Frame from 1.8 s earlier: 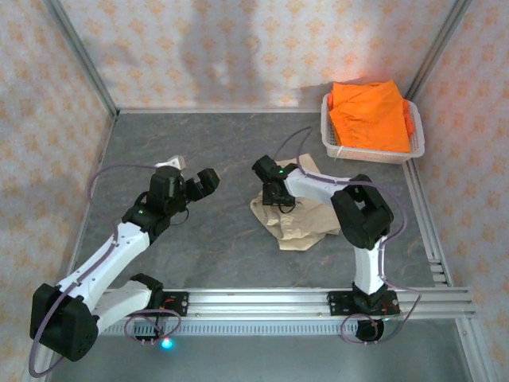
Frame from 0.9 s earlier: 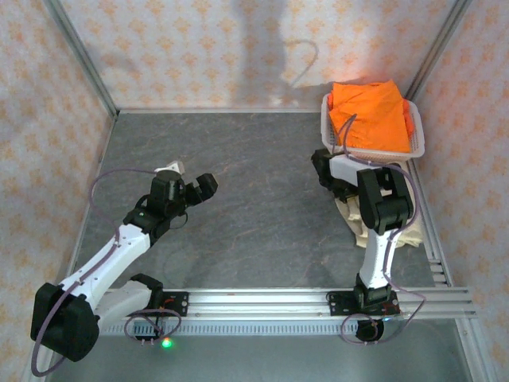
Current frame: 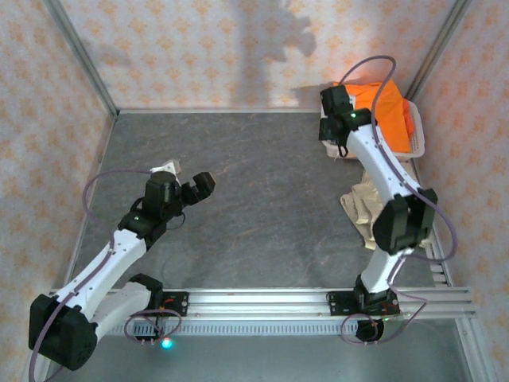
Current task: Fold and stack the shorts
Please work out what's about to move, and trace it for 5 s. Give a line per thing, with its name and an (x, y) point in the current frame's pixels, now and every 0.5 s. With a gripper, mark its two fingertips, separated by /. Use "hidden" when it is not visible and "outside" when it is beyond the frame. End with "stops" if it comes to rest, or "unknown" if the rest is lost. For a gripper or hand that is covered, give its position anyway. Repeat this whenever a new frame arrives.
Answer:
orange drawstring shorts: (369, 116) (369, 116) (369, 116) (367, 115) (363, 111) (328, 96) (256, 110) (247, 188) (256, 207) stops
robot's left gripper: (187, 188)/(209, 178) (187, 188)/(209, 178) (185, 190)/(208, 180) (185, 192)/(208, 182) (184, 193)/(207, 183) (185, 195)/(207, 185) (183, 194)/(206, 183) (183, 198)/(205, 187) (182, 211)/(205, 198) (188, 242)/(205, 228) (200, 235)/(202, 234)
robot's right gripper: (331, 132)/(354, 133) (335, 120)/(355, 124) (339, 128)/(357, 133) (347, 131)/(348, 131) (356, 100)/(357, 101) (320, 67)/(321, 68) (242, 76)/(242, 76) (288, 167)/(299, 168) (306, 176)/(335, 175) (301, 180)/(331, 177) (306, 184)/(335, 183)

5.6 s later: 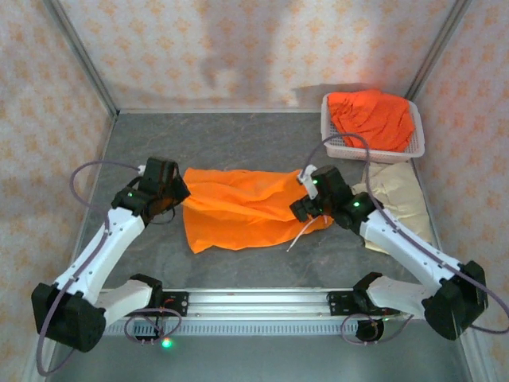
orange drawstring shorts: (252, 207) (244, 205) (242, 205) (226, 194) (190, 168) (165, 154) (186, 178) (218, 173) (222, 167) stops
robot's left gripper: (180, 191)/(180, 191) (180, 187)/(180, 187) (180, 188)/(180, 188) (157, 125)/(157, 125) (94, 50)/(94, 50) (18, 38)/(18, 38) (120, 66)/(120, 66) (167, 76)/(167, 76) (177, 75)/(177, 75) (160, 72)/(184, 55) (167, 168)/(186, 149)
robot's right gripper: (298, 204)/(322, 187) (312, 219)/(320, 197) (317, 204)/(317, 204) (302, 148)/(302, 148) (298, 116)/(298, 116) (278, 142)/(278, 142) (290, 167)/(290, 167) (302, 155)/(302, 155) (304, 139)/(308, 138) (290, 108)/(317, 108) (262, 164)/(285, 171)

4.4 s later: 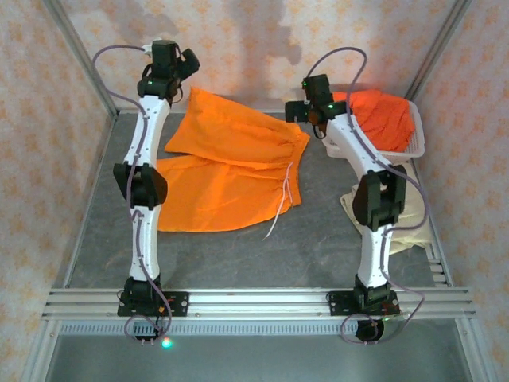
orange drawstring shorts: (224, 166) (224, 166) (224, 167) (228, 177) stops
robot's left gripper: (164, 74)/(187, 58) (160, 144)/(181, 124) (173, 217)/(190, 197) (155, 228)/(171, 206) (154, 250)/(170, 226) (159, 249)/(170, 230) (159, 248)/(165, 239) (160, 244)/(164, 238) (162, 226)/(162, 226) stops
robot's right gripper: (292, 112)/(320, 110) (262, 154)/(285, 159) (265, 183)/(285, 195) (276, 190)/(295, 202) (306, 190)/(325, 207) (305, 206)/(323, 224) (298, 208)/(309, 224) (298, 211)/(305, 221) stops

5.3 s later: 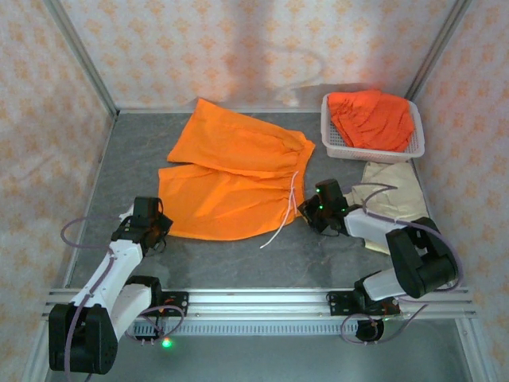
orange drawstring shorts: (228, 174) (227, 170) (233, 164) (220, 180) (222, 179) (226, 178) (229, 177) (233, 177) (233, 177) (231, 178) (228, 181)
robot's left gripper: (162, 226)/(162, 226) (159, 218)/(159, 218) (140, 187)/(140, 187) (133, 165)/(133, 165) (152, 138)/(152, 138) (167, 123)/(167, 123) (176, 118)/(185, 111) (169, 142)/(189, 121) (186, 192)/(203, 173) (181, 194)/(197, 175) (164, 182)/(183, 165)
robot's right gripper: (301, 210)/(304, 214) (303, 209)/(303, 209) (310, 180)/(310, 180) (314, 186)/(314, 186) (314, 190)/(314, 190) (313, 182)/(313, 182) (316, 163)/(323, 179) (290, 153)/(301, 174) (279, 183)/(293, 202) (288, 190)/(303, 208) (295, 186)/(318, 199)

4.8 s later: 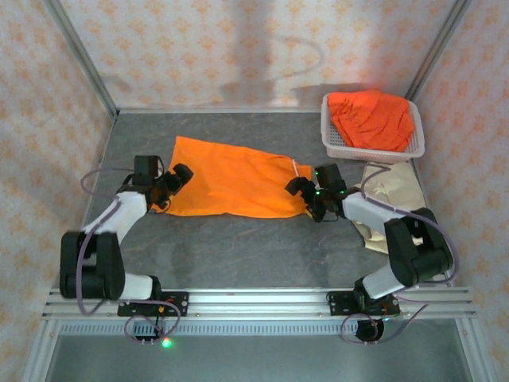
orange drawstring shorts: (228, 181) (228, 181) (228, 181) (227, 180) (232, 180) (249, 183) (279, 189) (289, 191) (276, 194) (270, 198) (270, 199)
robot's left gripper: (171, 194)/(189, 175) (164, 180)/(183, 165) (167, 188)/(186, 174) (169, 189)/(187, 174) (171, 189)/(189, 174) (172, 189)/(189, 174) (173, 189)/(191, 174) (174, 189)/(192, 175) (173, 193)/(192, 177) (175, 194)/(192, 178) (214, 193)/(233, 182)
robot's right gripper: (289, 190)/(306, 209) (301, 186)/(327, 190) (297, 188)/(316, 189) (295, 191)/(306, 193) (299, 188)/(300, 188) (318, 180)/(319, 180) (349, 169)/(350, 168) (335, 158)/(336, 157) (296, 171)/(297, 170) (237, 211)/(260, 207) (264, 196)/(284, 198)

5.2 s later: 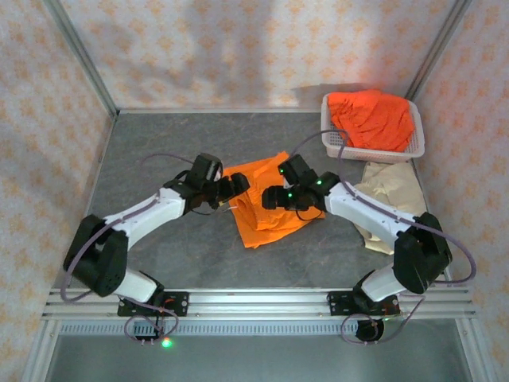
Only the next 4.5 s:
orange drawstring shorts: (270, 199) (270, 198) (270, 197) (270, 196) (261, 199) (254, 201) (252, 201) stops
robot's left gripper: (228, 196)/(246, 185) (240, 200)/(253, 191) (246, 196)/(251, 193) (250, 191)/(250, 191) (248, 173)/(248, 173) (234, 186)/(234, 186) (229, 188)/(234, 186) (216, 168)/(238, 160) (237, 191)/(258, 182) (232, 207)/(254, 198)
robot's right gripper: (267, 202)/(287, 202) (260, 209)/(276, 209) (262, 220)/(272, 220) (266, 218)/(266, 218) (263, 201)/(263, 201) (234, 218)/(234, 218) (219, 221)/(225, 223) (230, 213)/(249, 214) (267, 207)/(292, 213) (279, 204)/(301, 213)

